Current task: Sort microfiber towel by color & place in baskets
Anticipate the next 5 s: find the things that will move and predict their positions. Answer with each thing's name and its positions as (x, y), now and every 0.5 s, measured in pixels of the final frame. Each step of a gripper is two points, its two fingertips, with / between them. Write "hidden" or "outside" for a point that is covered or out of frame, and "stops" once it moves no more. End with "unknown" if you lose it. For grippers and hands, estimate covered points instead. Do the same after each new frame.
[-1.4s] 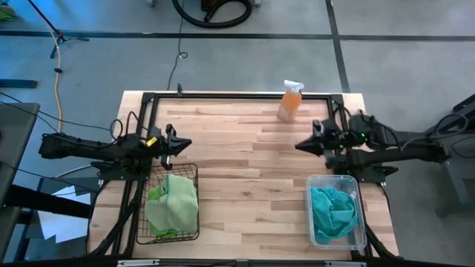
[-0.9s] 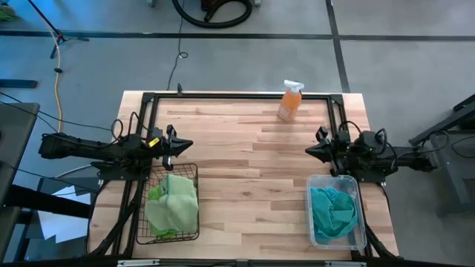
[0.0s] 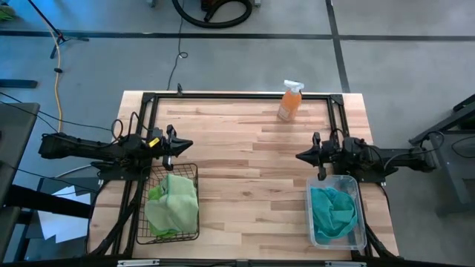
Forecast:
robot's left gripper: (193, 144)/(193, 144) (190, 143)/(190, 143) (181, 139)/(181, 139) (182, 140)/(182, 140) (182, 140)/(182, 140) (182, 139)/(182, 139) (187, 147)/(187, 147) stops

